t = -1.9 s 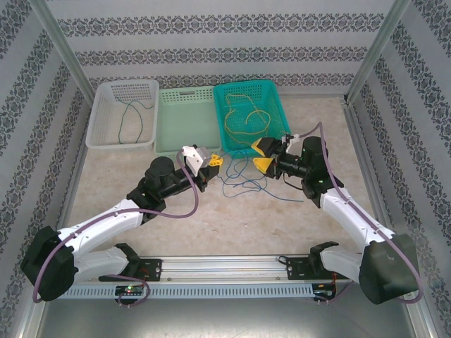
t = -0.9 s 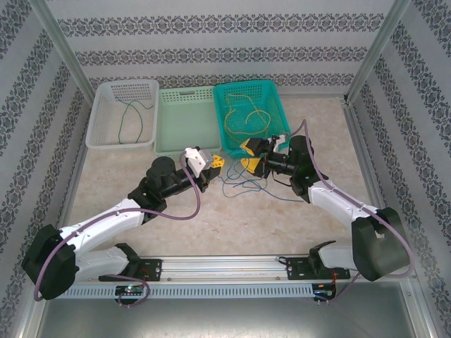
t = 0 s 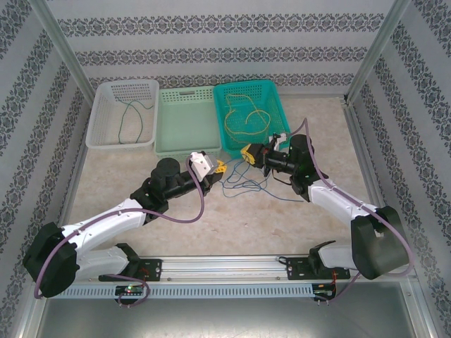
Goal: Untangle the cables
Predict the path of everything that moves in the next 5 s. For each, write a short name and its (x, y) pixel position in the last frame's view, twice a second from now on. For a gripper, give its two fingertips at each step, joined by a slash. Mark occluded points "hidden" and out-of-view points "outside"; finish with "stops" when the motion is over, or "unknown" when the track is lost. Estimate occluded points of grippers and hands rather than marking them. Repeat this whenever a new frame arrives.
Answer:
long blue cable: (237, 171) (249, 160) (256, 157) (263, 156) (271, 143) (281, 136) (282, 126) (273, 113) (262, 106) (255, 108) (263, 113)
thin yellow cable: (241, 139) (252, 138) (255, 137) (257, 137) stops
robot's left gripper: (226, 166)/(226, 167) (225, 170)/(225, 170) (226, 174)/(227, 176) (230, 169)/(239, 184) (243, 148)/(254, 149) (248, 147)/(250, 138) (244, 142)/(243, 132) (245, 148)/(242, 135) (250, 146)/(246, 133) (248, 140)/(244, 131) (247, 129)/(246, 127)
robot's right gripper: (242, 151)/(242, 151) (274, 137)/(274, 137) (285, 138)/(285, 138) (289, 125)/(289, 125) (274, 121)/(275, 121) (266, 127)/(266, 127) (261, 126)/(261, 126) (251, 117)/(251, 117) (233, 118)/(233, 117) (233, 122)/(234, 121) (239, 125)/(239, 124)

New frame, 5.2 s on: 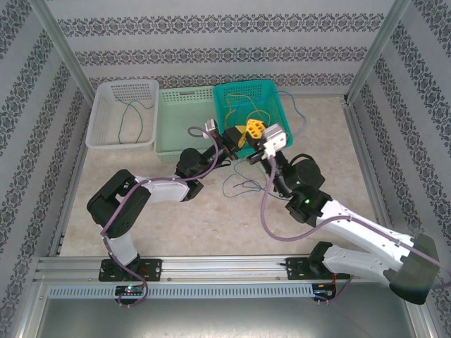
long blue cable: (273, 113) (259, 128) (235, 138) (215, 129) (182, 119) (140, 104) (199, 126) (221, 143) stops
robot's left gripper: (246, 128)/(246, 128) (230, 127)/(230, 127) (217, 149)/(218, 149) (207, 144)/(207, 144) (166, 131)/(167, 131) (125, 116)/(125, 116) (182, 133)/(182, 133) (198, 143)/(198, 143) stops
robot's right gripper: (249, 121)/(250, 121) (311, 110)/(311, 110) (292, 134)/(292, 135) (290, 138)/(291, 151) (296, 122)/(300, 137) (297, 126)/(302, 138) (278, 115)/(289, 118) (242, 130)/(254, 127) (238, 133)/(248, 129) (240, 131)/(250, 127) (235, 138)/(239, 136)

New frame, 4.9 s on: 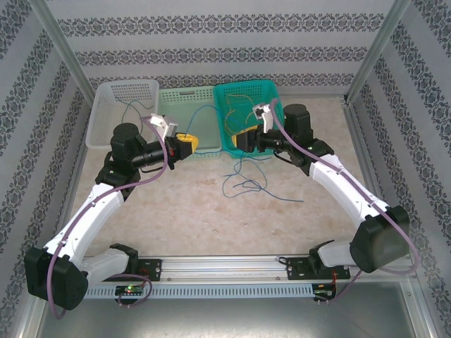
long blue cable: (221, 142) (219, 145) (216, 148) (207, 131) (120, 79) (123, 101) (125, 110) (126, 115) (134, 114) (158, 111) (182, 109)
robot's left gripper: (198, 141)/(198, 141) (201, 147)/(201, 148) (209, 160)/(209, 160) (194, 140)/(194, 140) (114, 102)/(114, 102) (104, 113)/(104, 113) (116, 125)/(116, 125) (107, 133)/(107, 133) (110, 129)/(110, 129) (104, 94)/(104, 94) (165, 113)/(166, 113)
robot's right gripper: (233, 138)/(241, 134) (258, 122)/(259, 122) (272, 105)/(273, 105) (260, 107)/(282, 91) (281, 111)/(306, 102) (282, 131)/(305, 125) (285, 138)/(309, 133) stops

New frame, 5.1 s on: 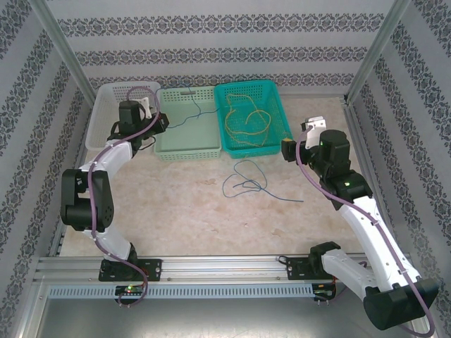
long blue cable: (187, 108) (184, 110) (182, 115) (185, 122) (186, 125) stops
robot's left gripper: (167, 118)/(167, 118) (162, 120)/(162, 120) (172, 128)/(172, 128) (164, 137)/(184, 134) (170, 123)/(194, 123) (184, 161)/(207, 167) (187, 163)/(209, 169) (192, 167)/(214, 174) (203, 172)/(223, 179) (212, 182)/(227, 187) (217, 182)/(218, 182)
robot's right gripper: (287, 140)/(311, 135) (287, 140)/(311, 136) (288, 140)/(311, 136) (286, 142)/(309, 140) (280, 161)/(298, 162) (266, 181)/(280, 181) (265, 186)/(278, 186) (268, 192)/(281, 192) (268, 195)/(274, 196) (269, 199)/(275, 199) (270, 199)/(276, 199)

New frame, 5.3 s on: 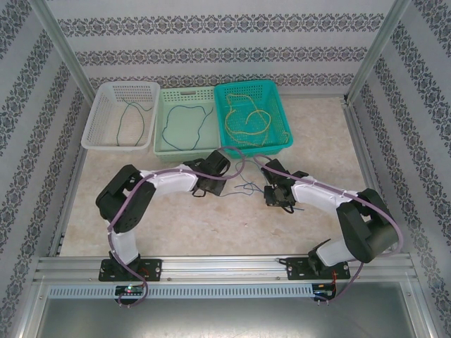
looped blue cable: (243, 180) (222, 181) (201, 183) (192, 125) (185, 94) (179, 118) (183, 127) (185, 132) (185, 135) stops
robot's left gripper: (215, 184)/(216, 184) (207, 158)/(208, 158) (188, 128)/(188, 128) (173, 74)/(174, 74) (154, 22)/(154, 22) (169, 62)/(169, 62) (174, 103)/(182, 104) (177, 119)/(200, 123) (167, 122)/(193, 125) (167, 132)/(193, 134) (168, 122)/(192, 122)
robot's right gripper: (272, 200)/(277, 200) (273, 199)/(278, 199) (273, 198)/(278, 198) (270, 189)/(275, 190) (268, 188)/(276, 189) (268, 191)/(278, 191) (268, 194)/(281, 195) (265, 191)/(280, 192) (261, 195)/(277, 193) (258, 198)/(270, 195) (259, 198)/(259, 198)

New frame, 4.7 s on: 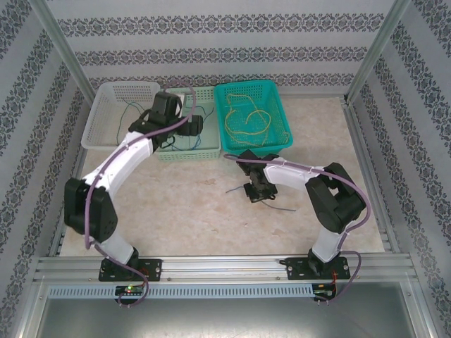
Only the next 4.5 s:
short blue cable: (261, 199) (261, 201) (241, 171) (213, 124) (203, 121) (202, 127) (200, 127) (199, 129) stops
robot's left gripper: (172, 120)/(197, 123) (169, 127)/(193, 127) (165, 129)/(189, 128) (163, 130)/(186, 129) (161, 134)/(185, 132) (160, 131)/(183, 128) (158, 127)/(182, 125) (156, 126)/(179, 123) stops
robot's right gripper: (258, 199)/(261, 198) (259, 197)/(260, 197) (243, 174)/(244, 174) (211, 113)/(212, 113) (204, 121)/(204, 121) (200, 119)/(201, 120) (199, 123)/(208, 127) (189, 125)/(196, 125) (186, 131)/(195, 130) (187, 134)/(188, 134)

